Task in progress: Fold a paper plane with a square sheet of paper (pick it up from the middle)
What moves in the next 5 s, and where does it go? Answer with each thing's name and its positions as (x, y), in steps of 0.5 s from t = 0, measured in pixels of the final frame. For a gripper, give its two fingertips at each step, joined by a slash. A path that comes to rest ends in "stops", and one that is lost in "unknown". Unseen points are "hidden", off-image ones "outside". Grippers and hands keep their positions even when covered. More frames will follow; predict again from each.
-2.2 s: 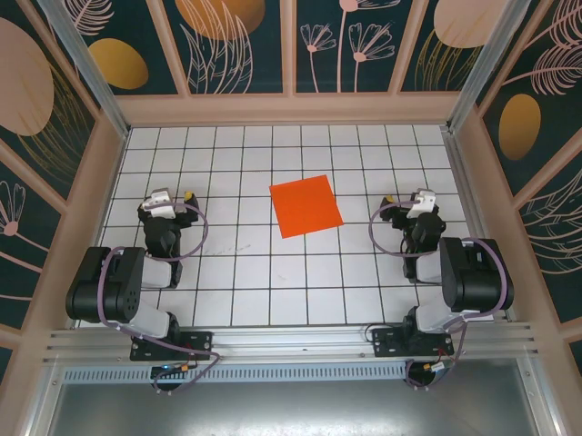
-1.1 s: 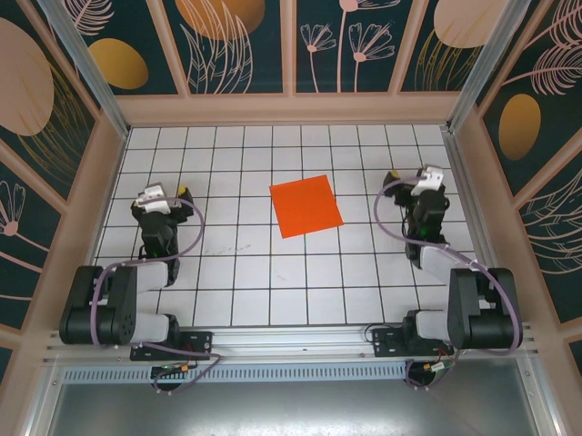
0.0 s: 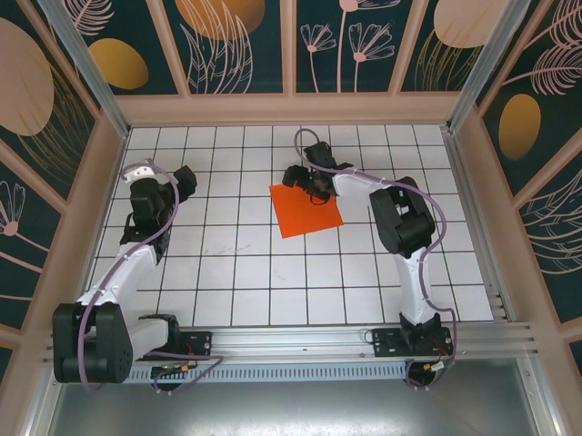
orange square paper sheet: (306, 206) (320, 221) (332, 232) (332, 233) (333, 239) (333, 240) (320, 227) (306, 212) (302, 209) (300, 211) (303, 215)
robot's left gripper: (156, 184)/(183, 170) (158, 185)/(185, 170) (159, 184)/(186, 169) (163, 184)/(190, 170) (165, 185)/(191, 171) (168, 185)/(193, 171) (203, 198)/(218, 185) (251, 211)/(260, 200) (281, 209)/(285, 202) (285, 203)/(285, 202) (286, 202)/(286, 201)
robot's right gripper: (289, 181)/(312, 190) (307, 208)/(332, 210) (310, 206)/(340, 207) (318, 227)/(347, 225) (320, 236)/(350, 233) (322, 238)/(348, 236) (320, 228)/(329, 229) (306, 206)/(310, 210) (305, 201)/(308, 207) (304, 203)/(307, 210) (299, 206)/(313, 220)

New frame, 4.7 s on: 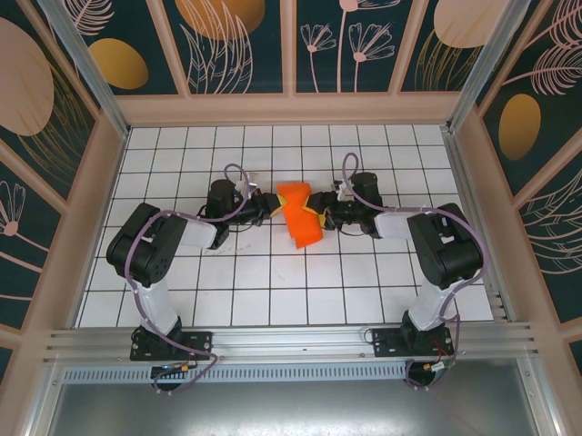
orange square paper sheet: (300, 213) (305, 217) (309, 220) (314, 223) stops
robot's left gripper: (285, 203)/(285, 202) (290, 201)/(290, 201) (303, 208)/(303, 208) (303, 212)/(303, 212) (293, 211)/(301, 206) (272, 196)/(289, 187) (261, 196)/(285, 187) (267, 198)/(290, 189) (277, 202)/(296, 194) (289, 208)/(301, 202) (294, 207)/(301, 203)
robot's right gripper: (303, 206)/(309, 216) (304, 208)/(322, 223) (316, 206)/(334, 217) (317, 219)/(330, 227) (321, 222)/(330, 227) (319, 224)/(330, 229) stops

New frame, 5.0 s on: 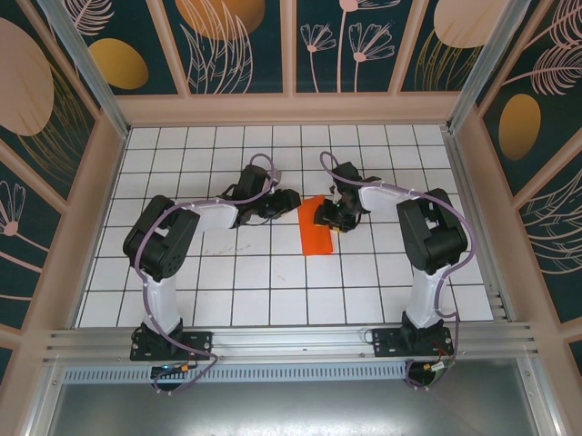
robot's left gripper: (293, 207)/(301, 202) (292, 208)/(297, 205) (293, 203)/(297, 200) (300, 210)/(303, 208) (305, 217)/(307, 215) (306, 217)/(309, 215) (307, 220)/(308, 219) stops
robot's right gripper: (319, 227)/(332, 231) (320, 227)/(332, 231) (319, 227)/(332, 231) (319, 227)/(332, 231) (319, 227)/(332, 231) (320, 227)/(332, 231) (320, 228)/(332, 232) (319, 227)/(332, 231) (330, 209)/(345, 214) (316, 213)/(316, 213) (317, 217)/(318, 217)

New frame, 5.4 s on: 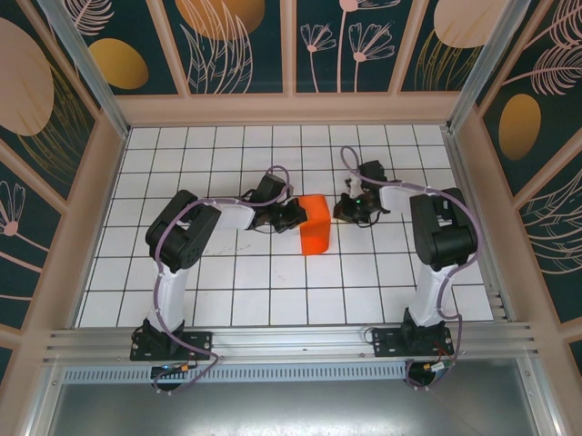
robot's right gripper: (334, 216)/(334, 217) (315, 212)/(316, 212) (337, 204)/(337, 205) (315, 202)/(316, 203) (335, 193)/(336, 194) (321, 216)/(321, 216) (319, 221)/(319, 222) (328, 231)/(328, 231) (321, 227)/(322, 227) (319, 241)/(320, 241) (327, 246)/(328, 247)

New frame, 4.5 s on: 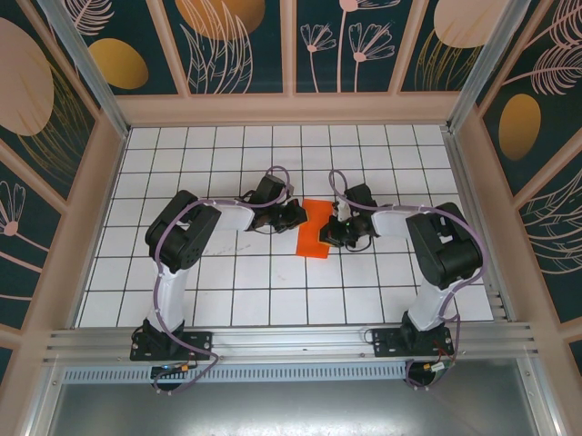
orange square paper sheet: (315, 229) (315, 229) (315, 229) (310, 228) (302, 227) (294, 226) stops
robot's left gripper: (305, 221)/(305, 221) (305, 221)/(305, 221) (305, 221)/(305, 221) (305, 221)/(305, 221) (286, 219)/(287, 219) (286, 202)/(289, 201) (294, 197)/(296, 195) (300, 206)/(301, 206) (299, 212)/(299, 212) stops
robot's right gripper: (319, 241)/(320, 241) (327, 247)/(328, 247) (319, 242)/(319, 242) (328, 259)/(328, 259) (330, 222)/(331, 222) (311, 219)/(312, 219) (307, 222)/(307, 222) (306, 221)/(306, 221) (304, 220)/(304, 221) (302, 221)/(302, 222) (304, 228)/(305, 228)

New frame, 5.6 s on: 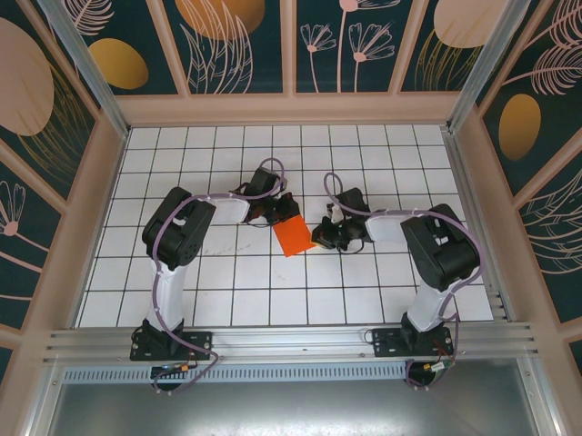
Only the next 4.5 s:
robot's left gripper: (297, 213)/(298, 213) (298, 214)/(298, 213) (298, 213)/(299, 213) (302, 211)/(302, 211) (302, 216)/(303, 216) (300, 211)/(300, 211) (292, 196)/(292, 196) (290, 195)/(290, 195) (290, 194)/(290, 194) (293, 191)/(293, 191)
robot's right gripper: (312, 241)/(312, 242) (309, 227)/(310, 227) (306, 227)/(307, 227) (306, 227)/(307, 227) (306, 228)/(307, 228) (307, 228)/(307, 229) (307, 229)/(308, 229) (305, 221)/(305, 221) (299, 209)/(299, 209) (299, 209)/(299, 209)

